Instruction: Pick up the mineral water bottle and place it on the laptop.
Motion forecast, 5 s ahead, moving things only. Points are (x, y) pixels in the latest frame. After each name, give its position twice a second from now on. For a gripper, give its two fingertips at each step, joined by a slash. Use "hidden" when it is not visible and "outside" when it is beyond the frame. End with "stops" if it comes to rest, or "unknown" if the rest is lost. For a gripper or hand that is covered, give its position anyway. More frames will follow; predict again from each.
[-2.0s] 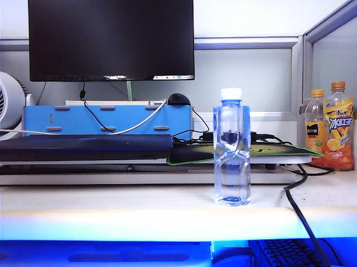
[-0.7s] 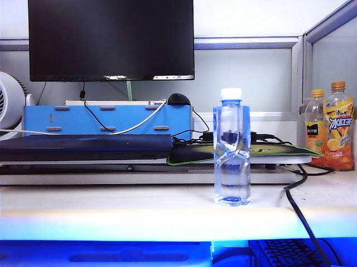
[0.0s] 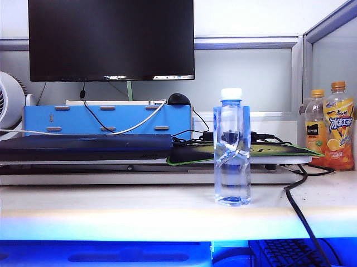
clear mineral water bottle: (232, 149) (232, 149) (232, 149) (232, 149) (232, 149) (232, 149) (231, 149) (226, 131) (212, 67) (170, 38) (142, 67)
black and green mouse pad: (241, 152) (241, 152) (241, 152) (241, 152) (241, 152) (241, 152) (241, 152) (241, 150) (242, 145) (240, 151) (240, 151)
robot's right gripper: outside outside (285, 48)/(320, 65) (248, 100)/(285, 102) (230, 126)/(265, 127) (213, 125)/(247, 127) (207, 154)/(240, 154) (212, 142)/(226, 142) (200, 67)/(213, 70) (153, 33)/(165, 37) (128, 67)/(140, 69)

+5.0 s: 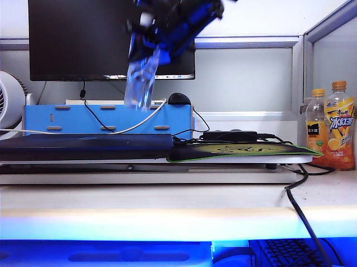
clear mineral water bottle: (143, 65) (135, 90) (134, 96) (131, 97) stops
robot's right gripper: (129, 62)/(141, 65) (122, 88)/(134, 89) (112, 89)/(141, 93) (107, 56)/(137, 61) outside outside outside outside outside outside outside

